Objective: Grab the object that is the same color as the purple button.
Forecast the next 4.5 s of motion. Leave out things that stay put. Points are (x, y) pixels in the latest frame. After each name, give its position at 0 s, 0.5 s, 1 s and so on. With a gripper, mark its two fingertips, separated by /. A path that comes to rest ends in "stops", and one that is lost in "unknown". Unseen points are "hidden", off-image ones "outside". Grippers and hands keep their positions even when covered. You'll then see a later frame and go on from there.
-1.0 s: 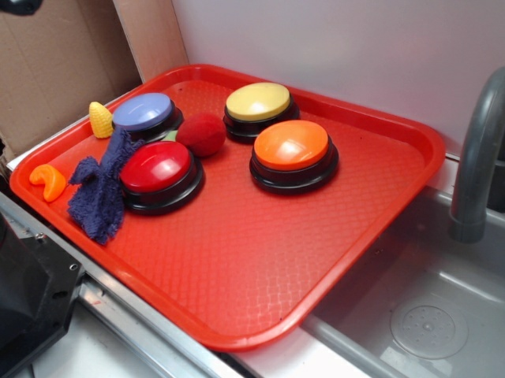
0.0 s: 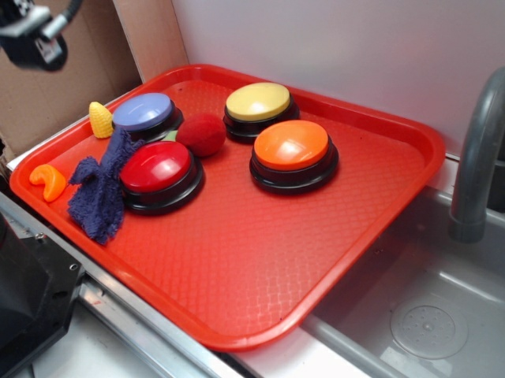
dark purple cloth: (101, 187) (101, 187) (101, 187) (101, 187) (101, 188) (100, 189) (98, 189) (94, 186) (85, 169) (89, 130)
robot's right gripper: outside/(50, 66) (23, 112)/(77, 119) (46, 153)/(98, 163) (61, 182)/(111, 194) (75, 196)/(123, 208) (80, 205)/(117, 214) (86, 205)/(108, 211) (85, 206)/(99, 209) (65, 168)/(81, 171) (65, 109)/(82, 112)

